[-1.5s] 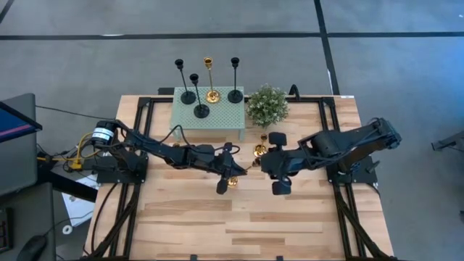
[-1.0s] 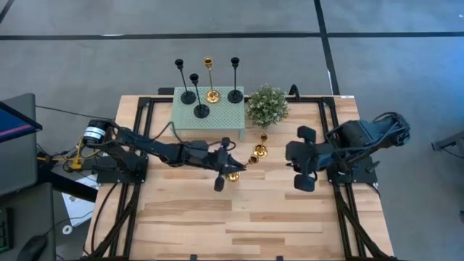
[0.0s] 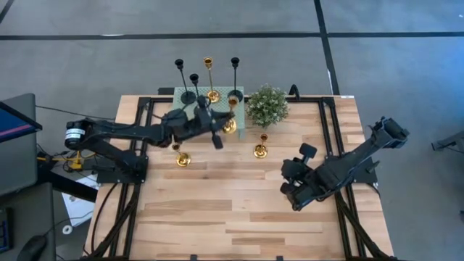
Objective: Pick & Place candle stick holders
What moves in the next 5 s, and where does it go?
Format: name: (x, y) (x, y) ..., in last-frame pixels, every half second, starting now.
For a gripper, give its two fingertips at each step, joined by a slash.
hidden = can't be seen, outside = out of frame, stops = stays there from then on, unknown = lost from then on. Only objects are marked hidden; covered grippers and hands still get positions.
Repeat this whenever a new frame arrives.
tall gold candlestick holder: (231, 115) (228, 105) (225, 96) (221, 94) (221, 94) (222, 95) stops
robot's left gripper: (233, 114)/(233, 115) (232, 97)/(233, 97) (228, 92)/(228, 93) (222, 93)/(223, 93) (222, 93)/(223, 93) (224, 94)/(225, 94) (223, 94)/(226, 96) (222, 95)/(227, 99) (220, 114)/(226, 120) (208, 146)/(209, 148) (188, 155)/(188, 155)
robot's right gripper: (284, 160)/(284, 160) (280, 161)/(280, 161) (279, 161)/(279, 161) (278, 161)/(278, 161) (278, 161)/(278, 161) (278, 160)/(278, 160) (278, 160)/(278, 160) (278, 163)/(278, 163) (278, 166)/(278, 166) (279, 171)/(279, 171) (277, 181)/(277, 181)

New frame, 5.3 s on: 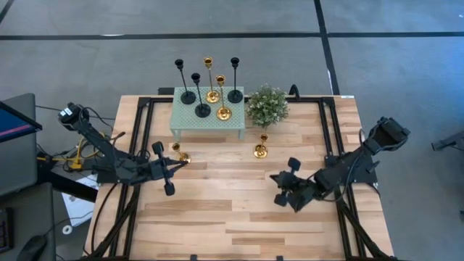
short gold candlestick holder: (262, 146) (262, 146) (262, 146) (262, 146) (262, 146) (262, 146) (261, 147) (260, 147) (255, 141) (243, 126) (238, 118)
robot's right gripper: (270, 178)/(270, 178) (265, 165)/(265, 165) (264, 158)/(264, 158) (272, 149)/(272, 149) (274, 152)/(274, 152) (270, 152)/(271, 148) (260, 150)/(263, 143) (255, 150)/(256, 146) (252, 145)/(252, 145) (236, 130)/(236, 130) (233, 117)/(233, 117)

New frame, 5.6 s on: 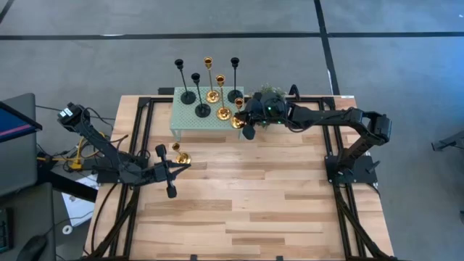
short gold candlestick holder: (238, 114) (236, 116) (234, 119) (220, 123) (215, 120) (221, 122) (227, 117) (228, 111) stops
robot's right gripper: (235, 115)/(235, 115) (235, 113)/(235, 113) (231, 120)/(231, 120) (216, 126)/(216, 126) (211, 121)/(211, 121) (218, 123)/(218, 123) (224, 119)/(224, 119) (226, 112)/(226, 112) (227, 117)/(227, 117) (226, 114)/(226, 114) (227, 112)/(227, 112)

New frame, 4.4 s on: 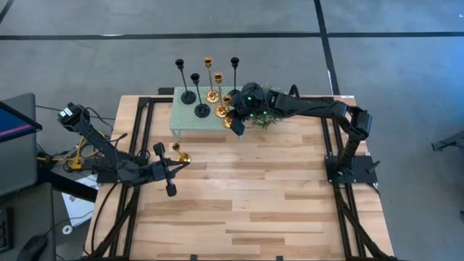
robot's left gripper: (189, 163)/(189, 163) (189, 163)/(189, 163) (189, 163)/(189, 163) (189, 163)/(189, 163) (189, 163)/(189, 163) (189, 163)/(189, 163) (181, 158)/(181, 158) (173, 166)/(173, 167) (176, 162)/(176, 162) (180, 163)/(180, 163) (200, 153)/(200, 153)
robot's right gripper: (226, 115)/(226, 115) (227, 111)/(227, 111) (226, 115)/(226, 115) (226, 116)/(227, 115) (228, 117)/(230, 111) (244, 118)/(246, 113) (246, 128)/(246, 128) (238, 130)/(238, 130) (242, 132)/(242, 132) (243, 131)/(243, 131) (246, 134)/(246, 134)

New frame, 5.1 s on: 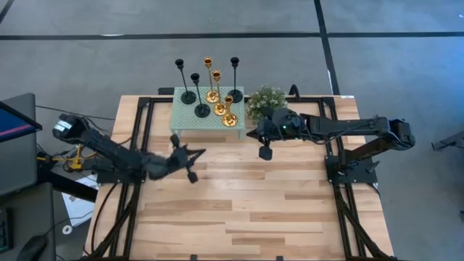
robot's left gripper: (205, 150)/(205, 150) (198, 133)/(198, 133) (192, 122)/(192, 122) (175, 120)/(175, 120) (172, 132)/(172, 132) (179, 147)/(179, 147) (168, 143)/(168, 143) (163, 149)/(163, 149) (167, 152)/(168, 154) stops

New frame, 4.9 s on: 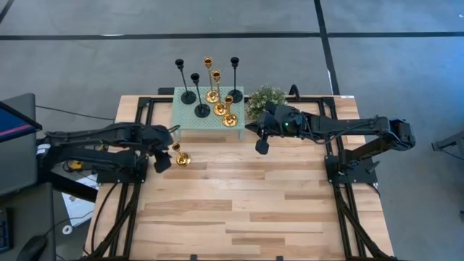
robot's left gripper: (168, 149)/(170, 157) (168, 150)/(170, 157) (173, 145)/(175, 151) (184, 144)/(184, 150) (186, 154)/(186, 155) (184, 160)/(184, 160) (187, 161)/(187, 161) (186, 171)/(186, 171) (179, 168)/(179, 168) (174, 163)/(177, 165) (176, 155)/(184, 159)
robot's right gripper: (245, 127)/(245, 127) (246, 128)/(246, 128) (246, 128)/(246, 128) (247, 129)/(247, 129) (248, 131)/(248, 131) (248, 131)/(248, 131) (249, 131)/(249, 131) (250, 132)/(250, 132) (253, 133)/(253, 133) stops

